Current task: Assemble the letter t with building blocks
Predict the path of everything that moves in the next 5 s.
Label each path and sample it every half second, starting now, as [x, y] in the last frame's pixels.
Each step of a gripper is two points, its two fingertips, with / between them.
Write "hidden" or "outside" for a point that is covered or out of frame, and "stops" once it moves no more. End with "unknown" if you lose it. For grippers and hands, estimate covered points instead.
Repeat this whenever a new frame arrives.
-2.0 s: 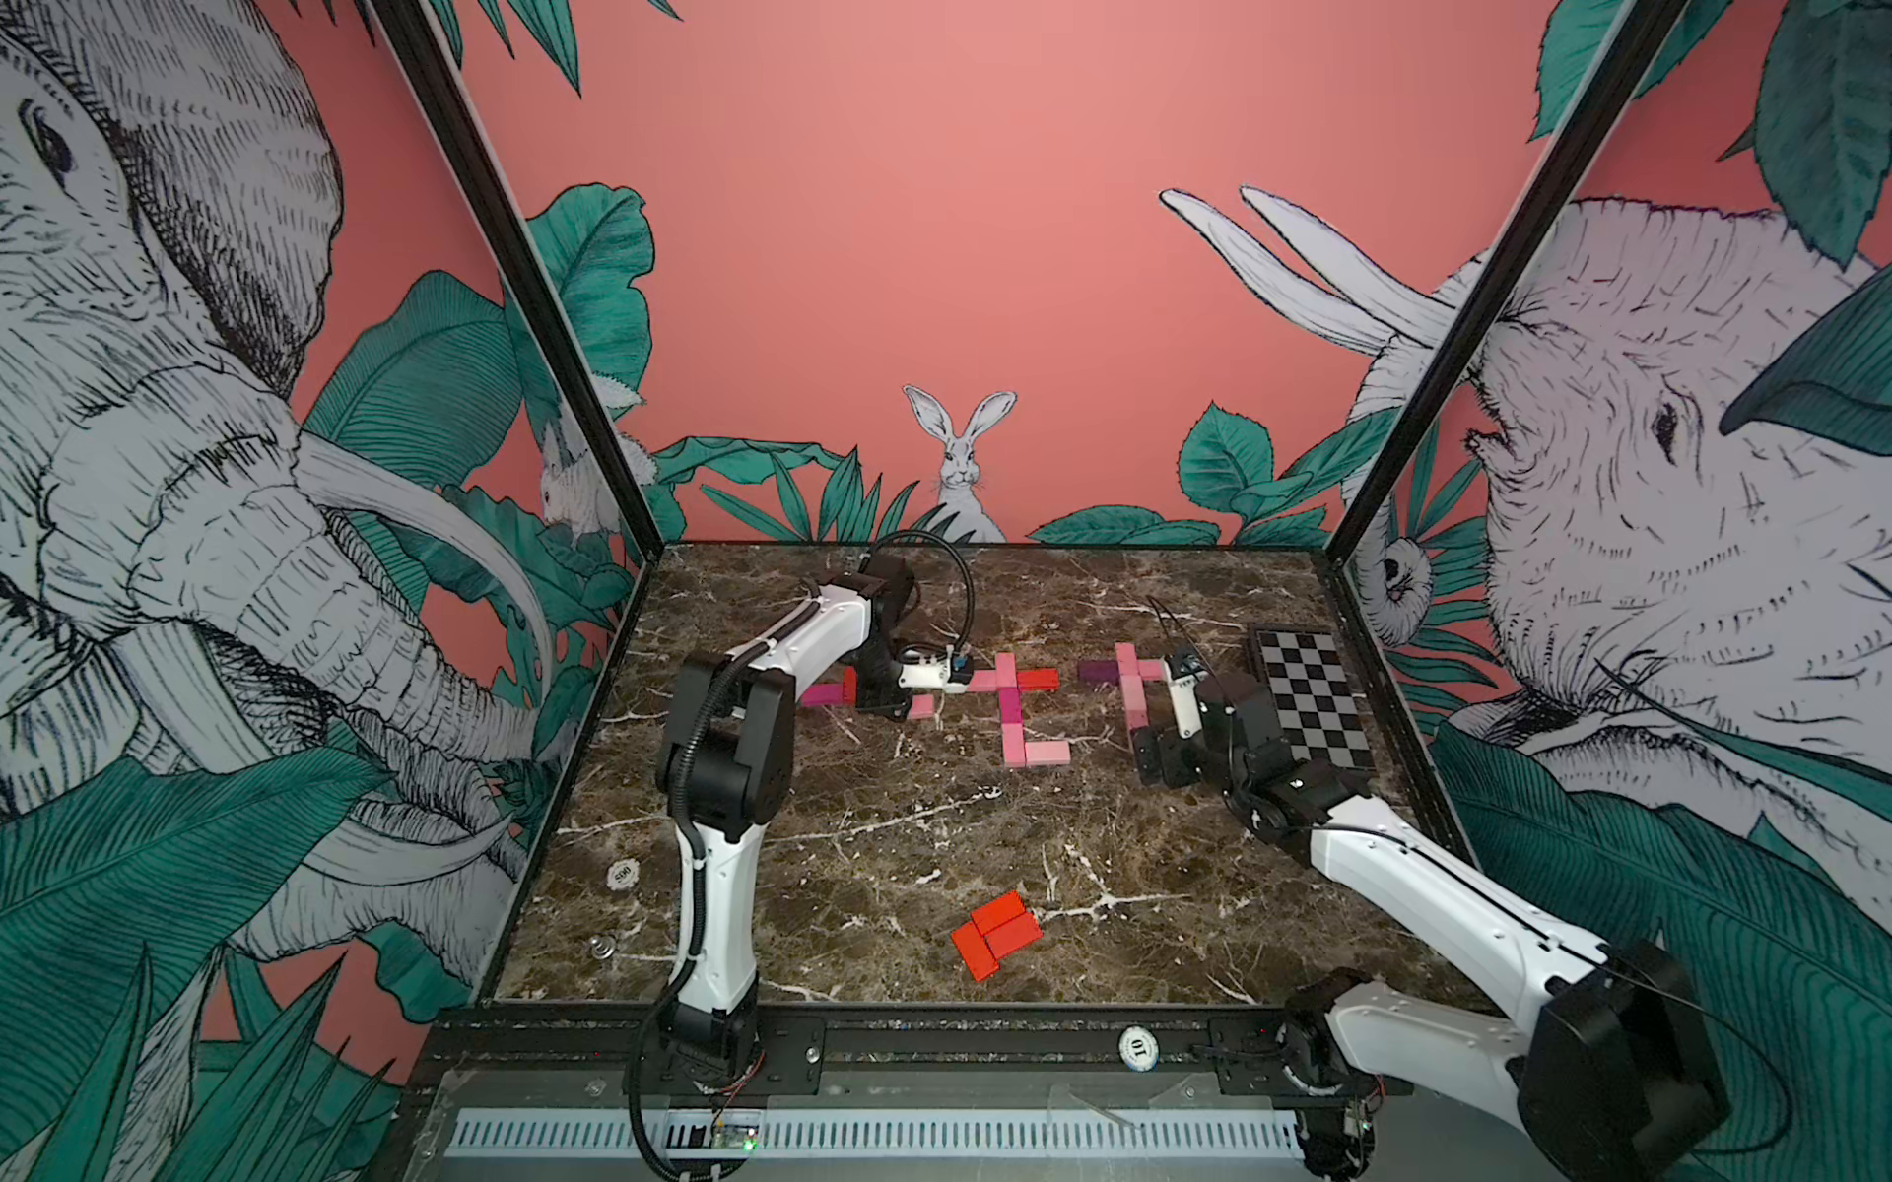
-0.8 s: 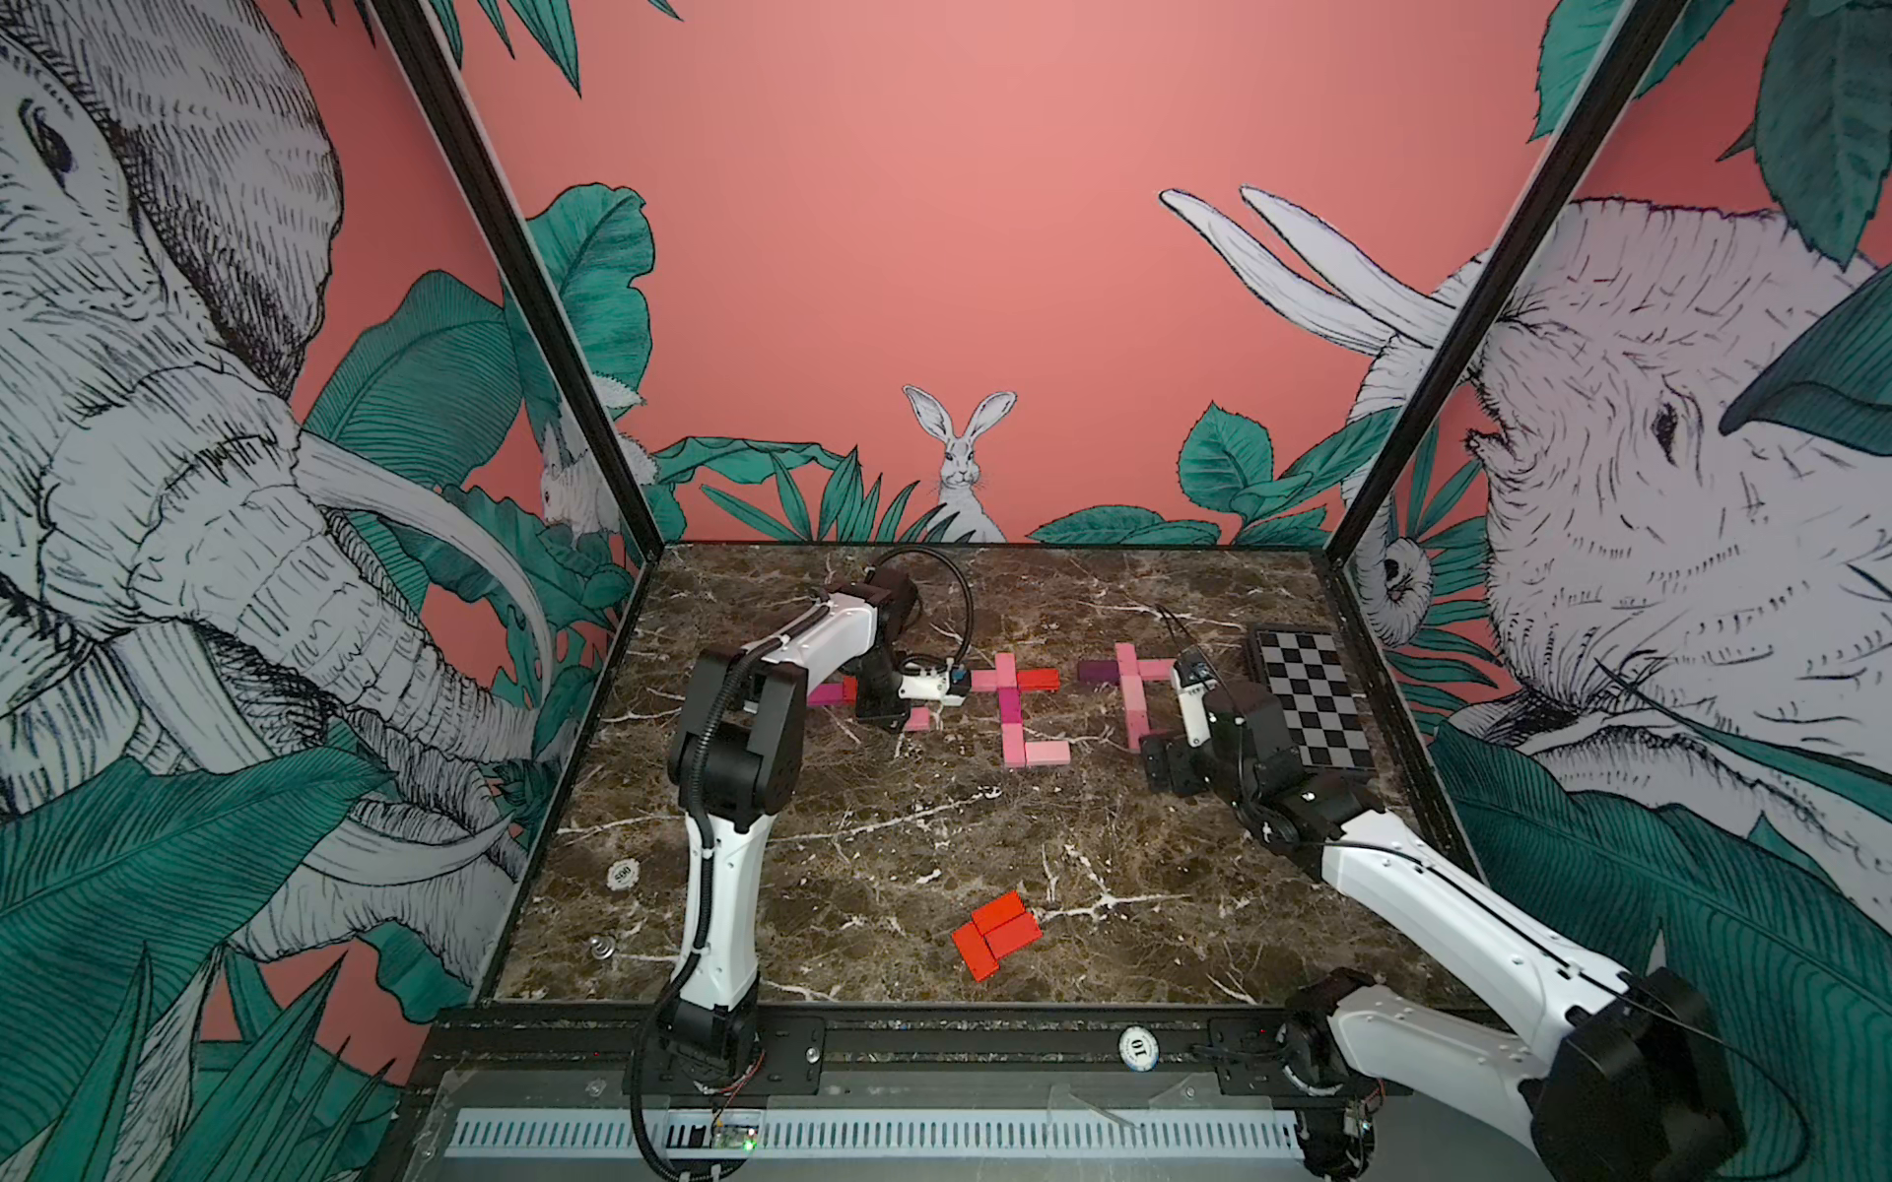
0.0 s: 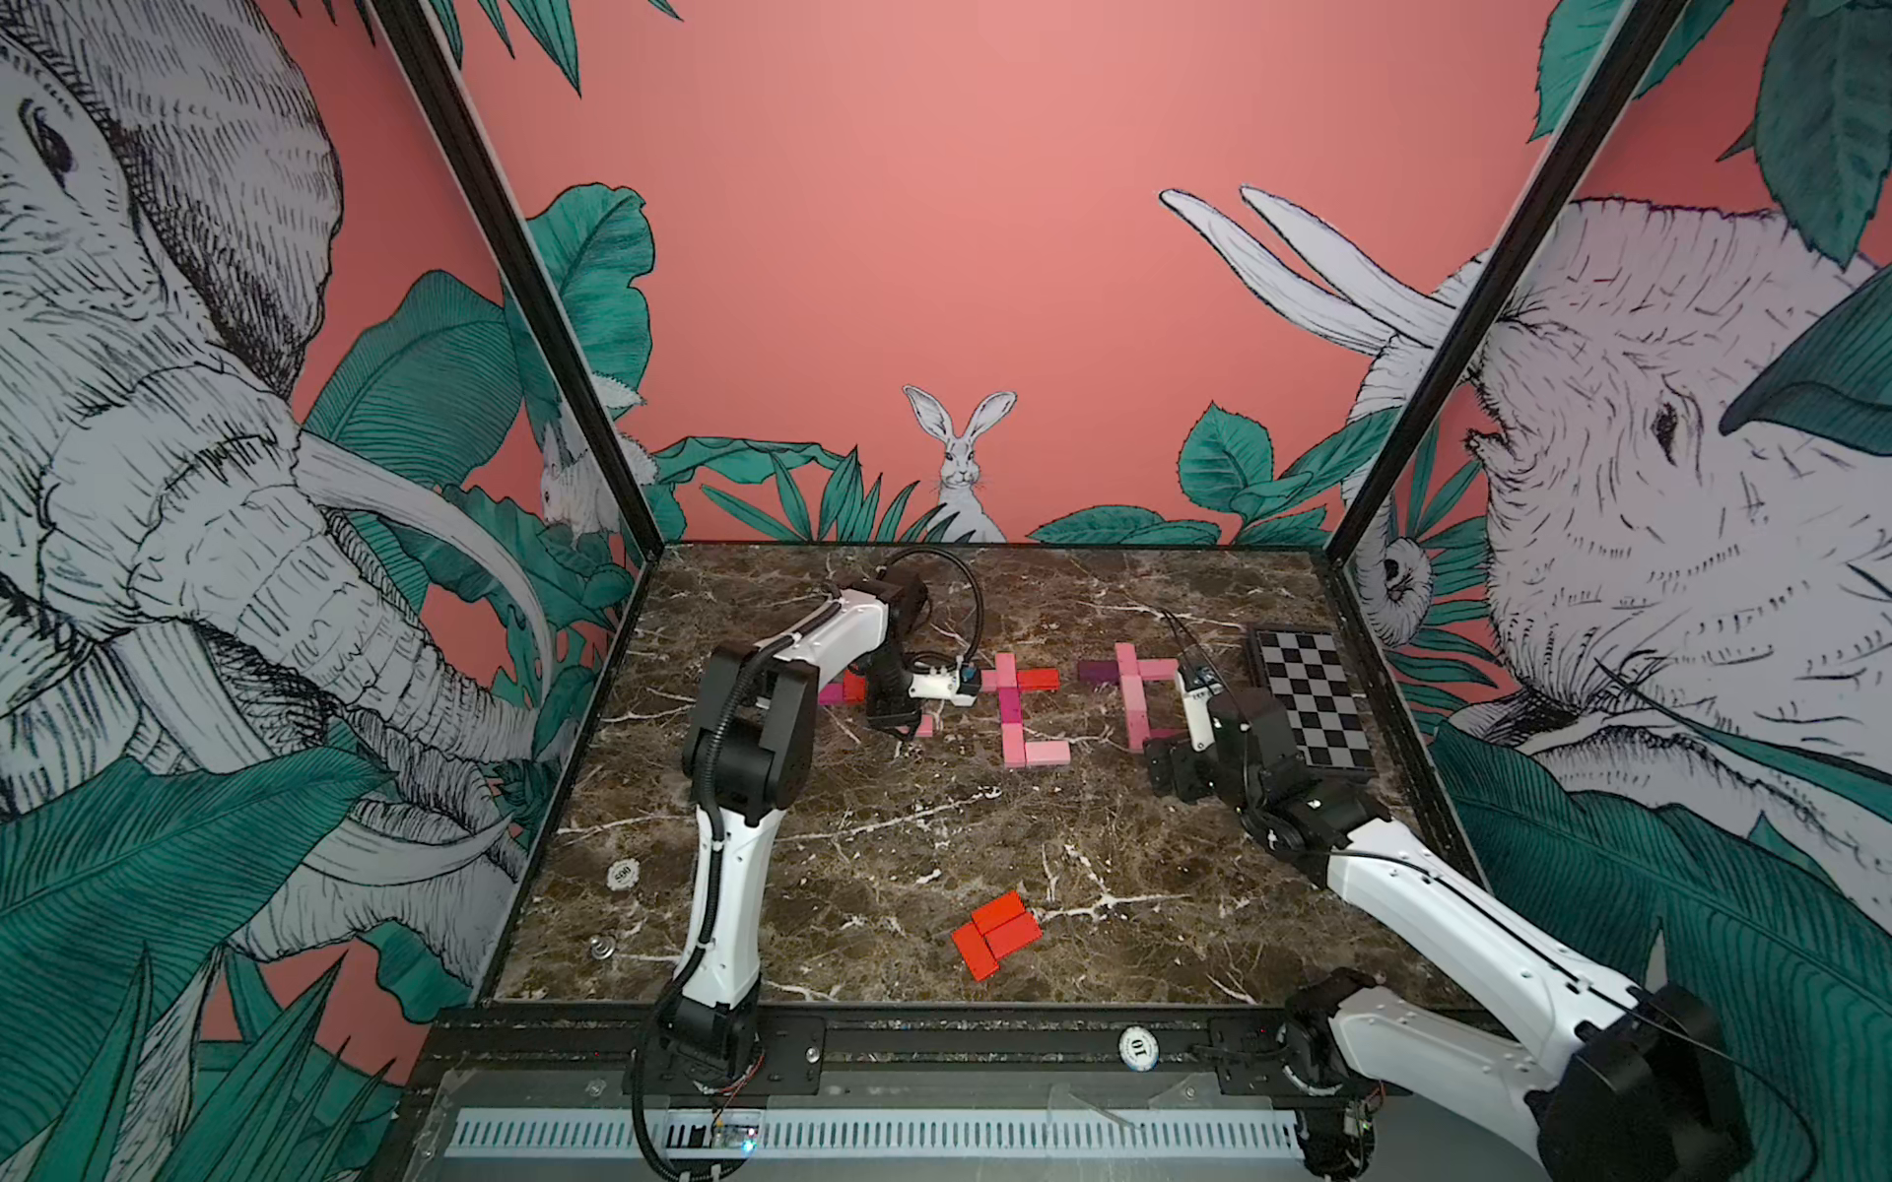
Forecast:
pink block: [928, 715] [928, 712] hidden hidden hidden hidden hidden hidden hidden [881, 691] hidden
left gripper: [908, 730]/[908, 703] [911, 724]/[911, 700] [902, 709]/[902, 686] [895, 706]/[895, 682] [891, 704]/[891, 680] [885, 703]/[885, 680] [884, 703]/[884, 680] [884, 705]/[884, 678] [884, 709]/[884, 675] [891, 673]/[881, 647] [915, 706]/[892, 690]

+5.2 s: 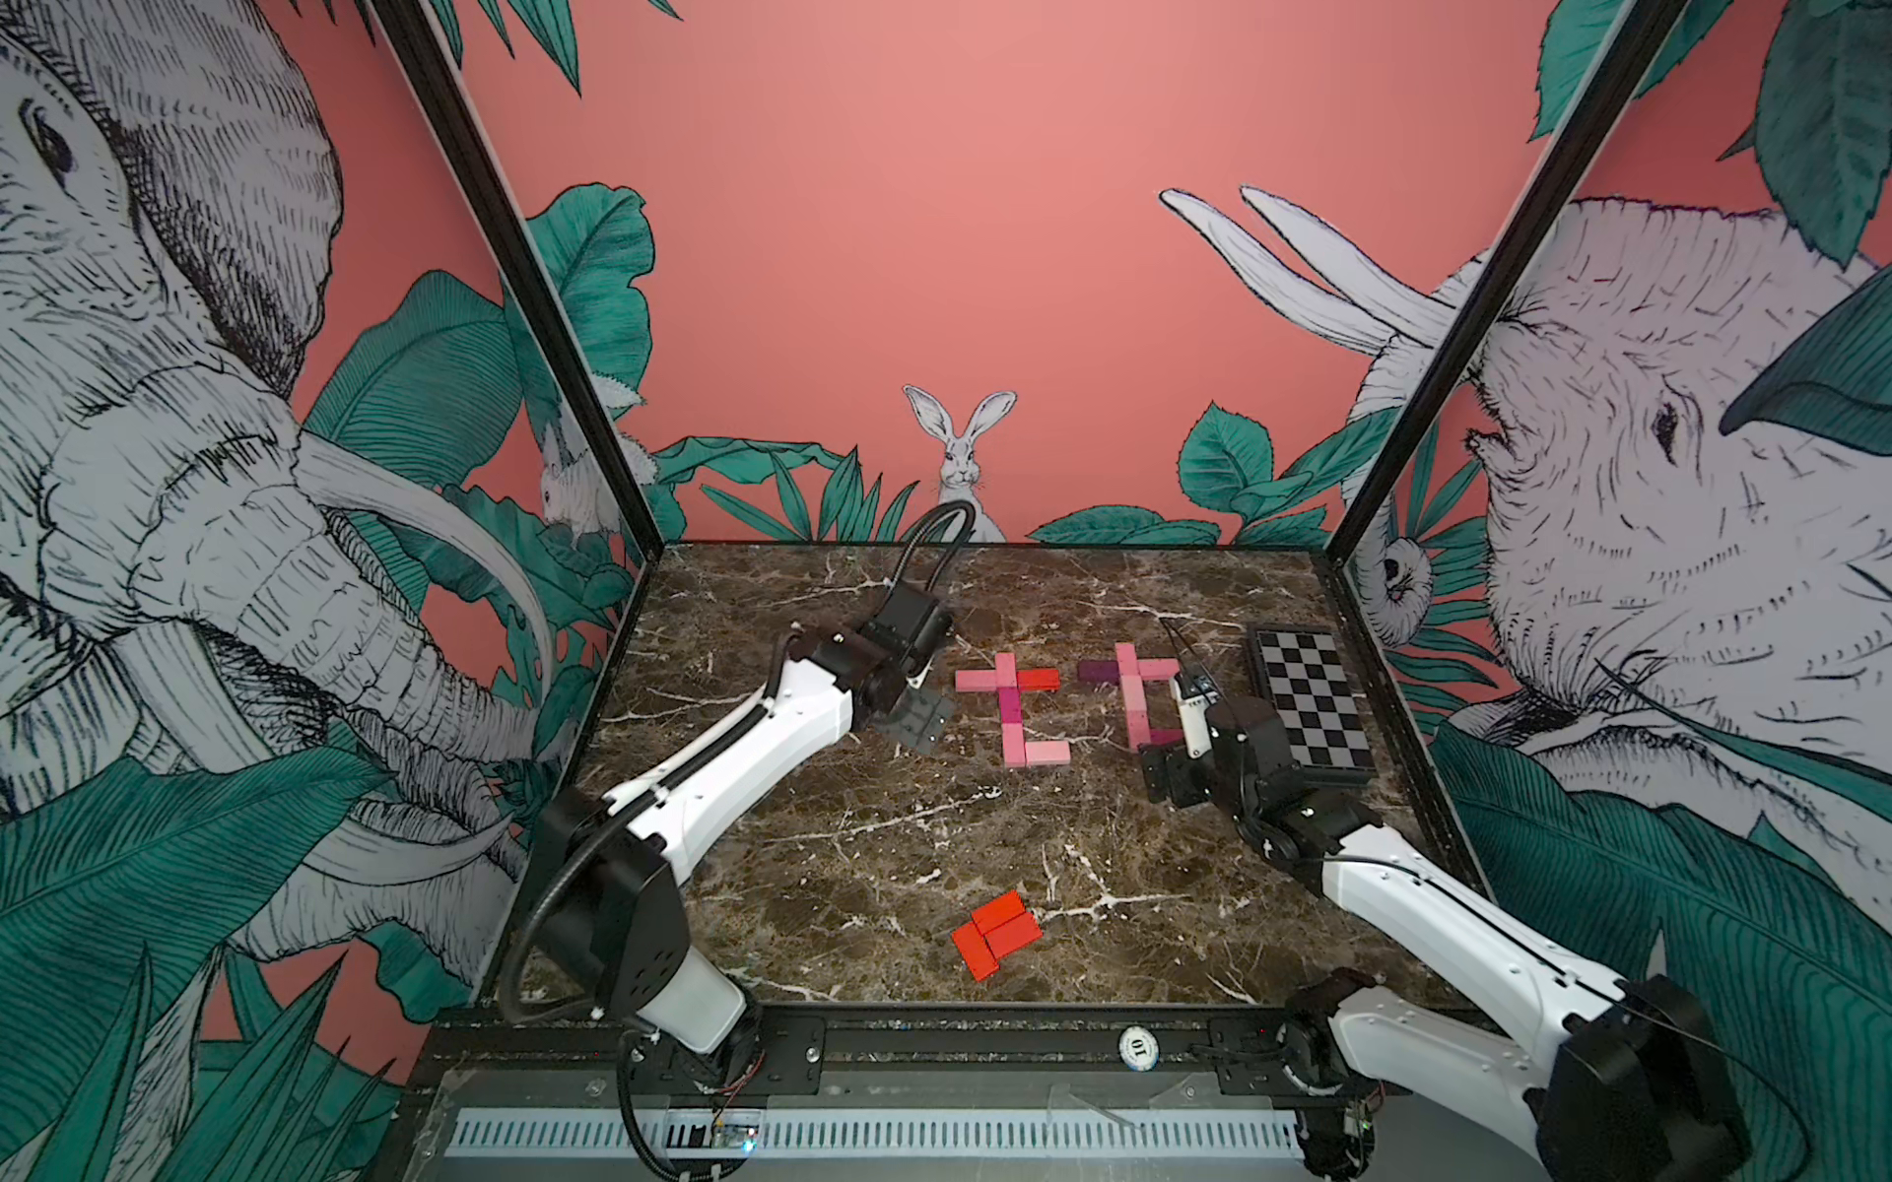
red block: [976, 952] [976, 952] [976, 952] hidden hidden hidden [958, 931] hidden hidden hidden [824, 741]
left gripper: [928, 748]/[902, 733] [984, 916]/[946, 904] [998, 960]/[946, 951] [999, 966]/[943, 960] [993, 958]/[945, 953] [984, 946]/[944, 942] [976, 934]/[943, 931] [968, 922]/[936, 919] [937, 854]/[907, 848] [888, 770]/[862, 762] [837, 740]/[812, 738]

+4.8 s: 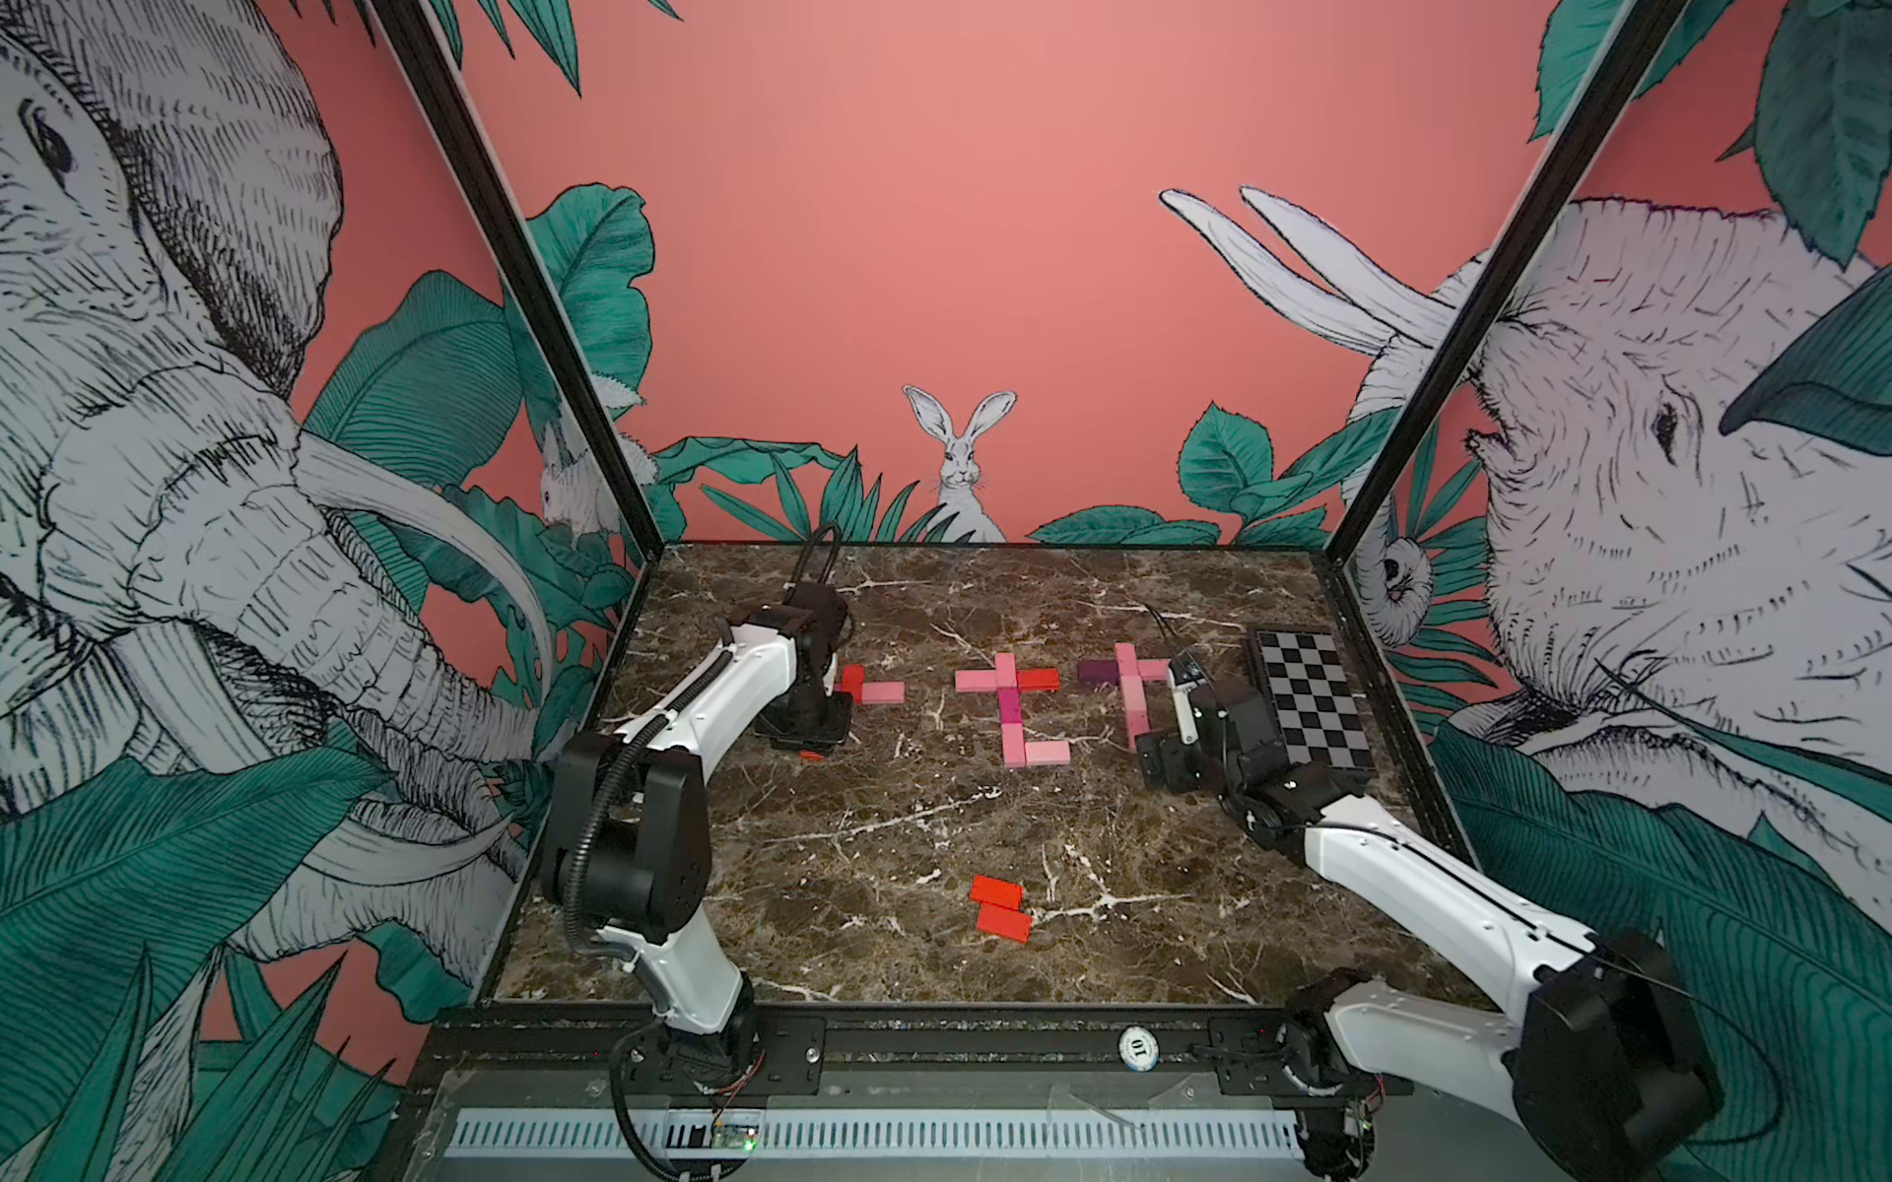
red block: [813, 739] [839, 745] [844, 738] [846, 734] stops
left gripper: [828, 739]/[801, 736] [851, 742]/[828, 742] [858, 735]/[832, 735] [860, 731]/[834, 731] stops

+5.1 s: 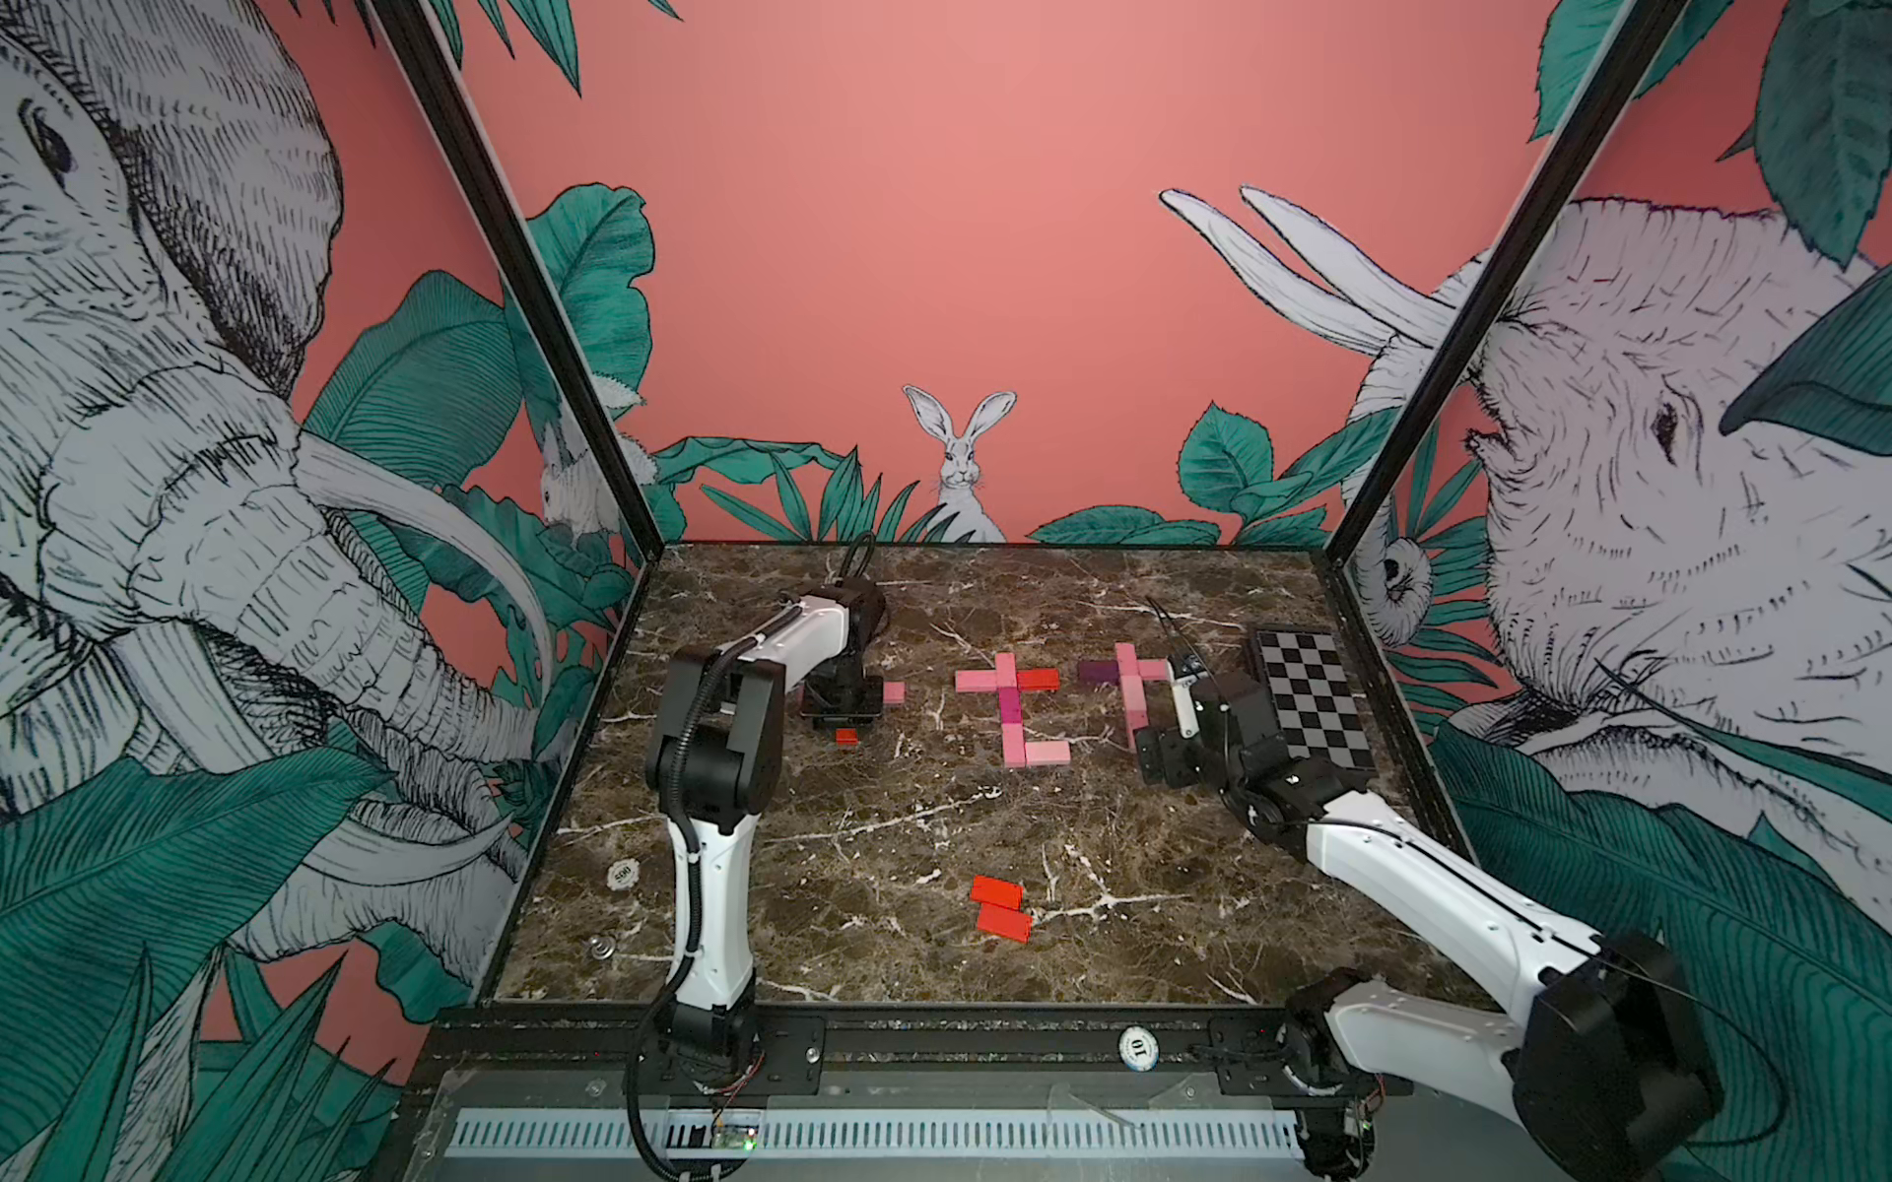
left gripper: [860, 718]/[837, 718] [860, 718]/[837, 718] [860, 718]/[837, 718] [860, 718]/[836, 718] [863, 718]/[833, 718] [866, 716]/[824, 716] [866, 728]/[820, 725] [925, 772]/[894, 753] [950, 873]/[939, 842] [957, 905]/[953, 872] [967, 902]/[967, 872]

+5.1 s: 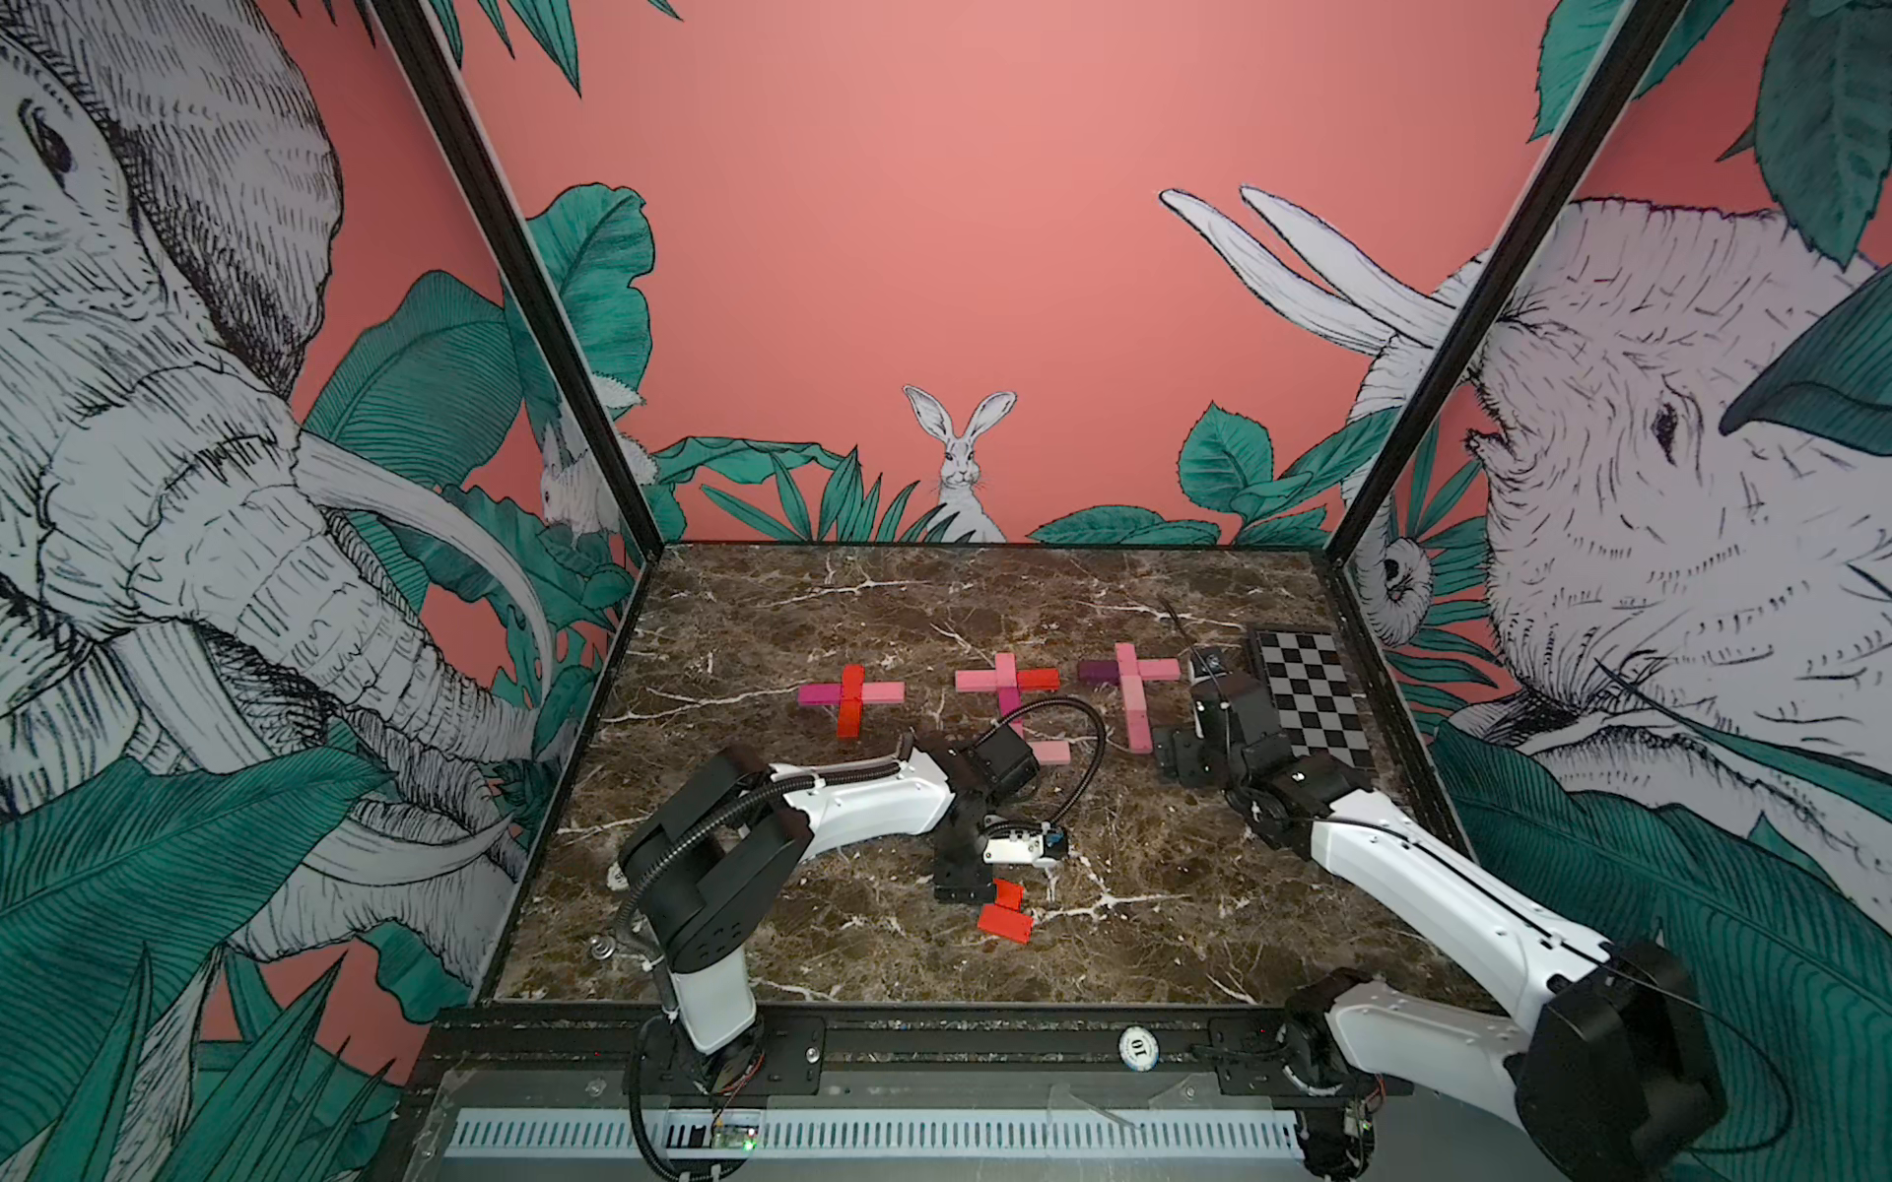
red block: [996, 892] [1008, 881] [1008, 875] hidden [942, 803] [865, 779] [840, 777] stops
left gripper: [970, 901]/[970, 872] [990, 889]/[990, 863] [1002, 878]/[1002, 852] [999, 849]/[992, 825] [959, 810]/[939, 794] [880, 774]/[856, 770] [852, 768]/[828, 768] stops

